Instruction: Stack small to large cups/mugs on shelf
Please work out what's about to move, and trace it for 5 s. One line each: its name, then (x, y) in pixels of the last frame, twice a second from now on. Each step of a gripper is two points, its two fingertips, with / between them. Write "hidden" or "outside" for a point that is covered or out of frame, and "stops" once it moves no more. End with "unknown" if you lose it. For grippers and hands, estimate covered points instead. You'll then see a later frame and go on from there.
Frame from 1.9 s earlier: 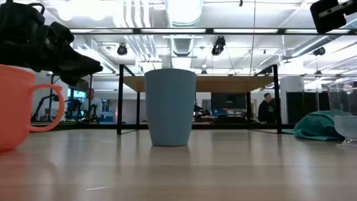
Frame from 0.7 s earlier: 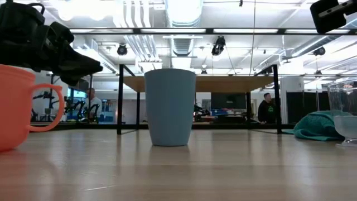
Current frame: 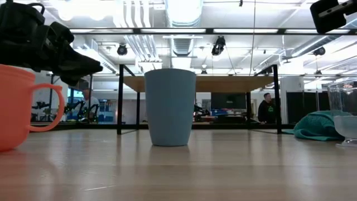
robot's left gripper: (99, 71)/(96, 67) (99, 71)/(96, 67) (99, 70)/(97, 66) (102, 47)/(100, 42) (101, 8)/(96, 0) outside outside outside outside outside outside
robot's right gripper: outside outside outside outside outside outside outside (322, 34)/(319, 35) (338, 57)/(335, 58) (348, 73)/(345, 73) (331, 61)/(329, 62)

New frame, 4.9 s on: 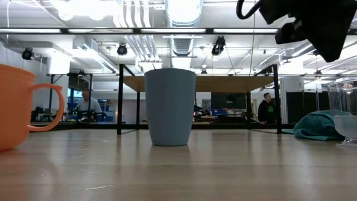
robot's right gripper: (333, 60)/(331, 61) (338, 63)/(335, 64) (336, 73)/(334, 74) (336, 83)/(334, 84) (327, 65)/(325, 66) (287, 14)/(286, 16) outside outside outside outside outside

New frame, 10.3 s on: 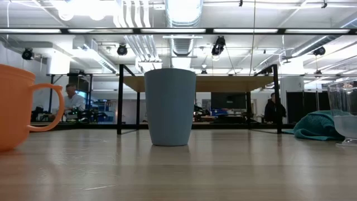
clear glass mug: (349, 113) (349, 113) (349, 113) (349, 113) (349, 113) (350, 113) (350, 105) (343, 71) hidden hidden (234, 23)
robot's right gripper: outside outside/(340, 52) outside/(335, 74) (333, 77)/(311, 81) (349, 86)/(324, 90) (352, 100)/(332, 101) (339, 100)/(339, 100) (323, 47)/(323, 47) outside outside (239, 21)/(239, 21)

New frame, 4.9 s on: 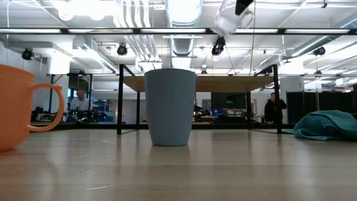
clear glass mug: (232, 17) (243, 46) (247, 58) (242, 58) (241, 62) stops
robot's right gripper: (237, 14)/(237, 14) (246, 40)/(246, 40) (249, 51)/(249, 51) (243, 50)/(243, 50) (242, 51)/(242, 51) (240, 54)/(241, 54) (238, 50)/(238, 50) (240, 52)/(240, 51) (235, 52)/(236, 52) (230, 37)/(230, 38) outside/(214, 0)

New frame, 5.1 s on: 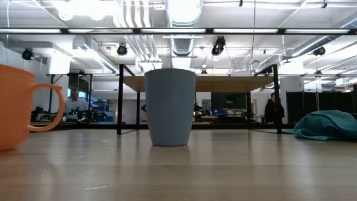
orange plastic mug: (17, 107) (17, 107) (17, 107) (17, 107) (17, 107) (17, 107) (16, 107) (20, 73) (97, 21) (146, 6) (172, 9)
robot's left gripper: outside outside (67, 8)/outside (34, 41)/(24, 30) (22, 70)/(9, 59) (20, 82)/(6, 72) (19, 89)/(6, 79) (10, 93)/(9, 93) (100, 18)/(100, 17) (144, 1)/(144, 1) (165, 14)/(165, 14)

